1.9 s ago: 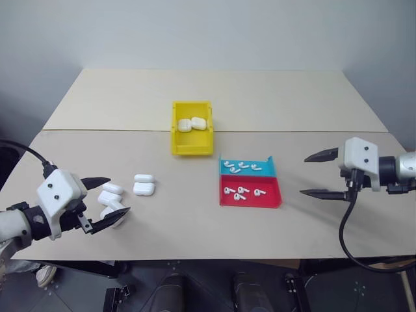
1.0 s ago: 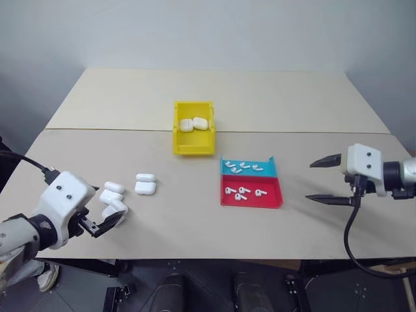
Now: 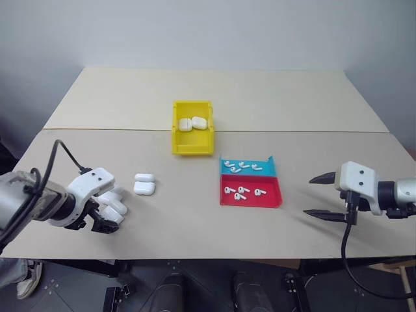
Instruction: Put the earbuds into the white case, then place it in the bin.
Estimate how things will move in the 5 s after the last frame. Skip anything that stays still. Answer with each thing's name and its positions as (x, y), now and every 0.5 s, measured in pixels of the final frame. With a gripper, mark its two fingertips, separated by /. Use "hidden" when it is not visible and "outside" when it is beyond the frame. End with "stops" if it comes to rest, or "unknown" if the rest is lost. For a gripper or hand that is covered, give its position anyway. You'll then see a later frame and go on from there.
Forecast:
white earbud charging case: (114, 213) (114, 213) (114, 209) (123, 190) (168, 160) (177, 169) (195, 188) (194, 192) (195, 192) (193, 192) (195, 188)
left gripper: (102, 205)/(119, 228) (108, 203)/(125, 225) (108, 204)/(122, 220) (117, 185)/(133, 205) (164, 155)/(183, 172) (174, 161)/(192, 181) (202, 175)/(209, 204) (201, 179)/(206, 209) (202, 179)/(207, 208) (201, 179)/(206, 207) (201, 175)/(208, 204)
right gripper: (309, 182)/(303, 211) (311, 185)/(305, 214) (313, 183)/(306, 211) (312, 175)/(305, 204) (303, 159)/(301, 192) (264, 172)/(270, 201) (257, 179)/(261, 195) (254, 183)/(259, 197) (255, 185)/(258, 198) (256, 187)/(258, 196) (257, 188)/(258, 193)

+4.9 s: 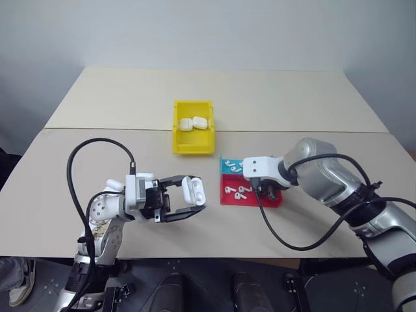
white earbud charging case: (194, 190) (202, 176) (223, 169) (238, 162) (242, 162) (242, 164) (228, 179) (206, 195) (193, 199) (197, 195) (198, 195)
white earbud: (259, 192) hidden (276, 118) (275, 117) (263, 131) (248, 148) (232, 168) (209, 188) (196, 192) (199, 187) (200, 188)
left gripper: (200, 178)/(206, 207) (203, 163)/(216, 192) (225, 155)/(236, 189) (243, 148)/(253, 183) (245, 148)/(256, 183) (244, 150)/(256, 185) (229, 164)/(239, 198) (209, 181)/(216, 212) (197, 187)/(204, 214) (199, 183)/(209, 209) (200, 183)/(211, 210)
right gripper: (257, 189)/(258, 194) (256, 183)/(256, 188) (270, 127)/(267, 135) (271, 109)/(270, 121) (259, 123)/(258, 136) (244, 141)/(243, 154) (252, 131)/(249, 149) (255, 135)/(252, 154) (251, 155)/(251, 168) (251, 159)/(253, 170) (250, 161)/(253, 171)

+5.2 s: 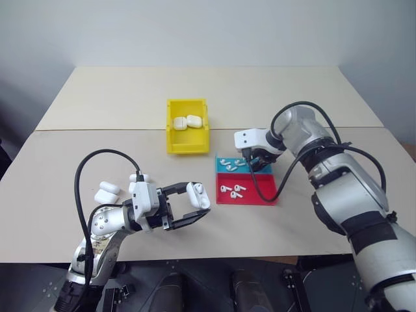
white earbud charging case: (198, 196) (198, 196) (198, 196) (217, 180) (240, 161) (249, 153) (249, 154) (248, 155) (248, 155) (249, 155) (261, 147)
white earbud: (200, 189) (200, 189) (200, 189) (218, 173) (242, 152) (252, 144) (252, 145) (252, 146) (252, 146) (252, 147) (263, 139)
white earbud: hidden hidden hidden hidden (285, 114) (273, 133) (261, 147) (257, 154) (256, 158) (256, 161) (267, 153)
left gripper: (200, 183)/(211, 210) (200, 184)/(211, 210) (200, 184)/(210, 210) (218, 167)/(229, 196) (241, 147)/(252, 180) (251, 138)/(262, 173) (251, 139)/(263, 174) (250, 140)/(262, 175) (250, 140)/(262, 175) (250, 141)/(263, 174) (261, 135)/(271, 166)
right gripper: (250, 161)/(253, 170) (251, 162)/(252, 168) (251, 163)/(252, 168) (265, 143)/(263, 149) (283, 117)/(276, 126) (276, 126)/(269, 136) (264, 140)/(256, 151) (260, 148)/(254, 158) (260, 149)/(257, 159) (276, 125)/(273, 134) (251, 119)/(250, 124)

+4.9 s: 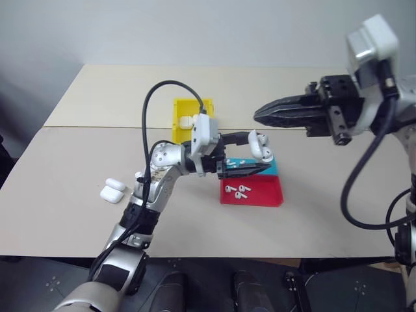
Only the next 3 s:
white earbud charging case: (261, 146) (261, 152) (252, 142) (227, 108) (196, 110) (199, 124) (202, 133)
left gripper: (261, 135)/(271, 165) (259, 138)/(272, 168) (250, 131)/(259, 158) (222, 102)/(238, 118) (185, 109)/(199, 118) (165, 122)/(181, 142) (145, 141)/(159, 170)
right gripper: (255, 113)/(254, 118) (238, 145)/(237, 149) (258, 128)/(258, 132) (295, 70)/(294, 74) (295, 122)/(295, 125) (313, 153)/(312, 156) (332, 175)/(331, 177)

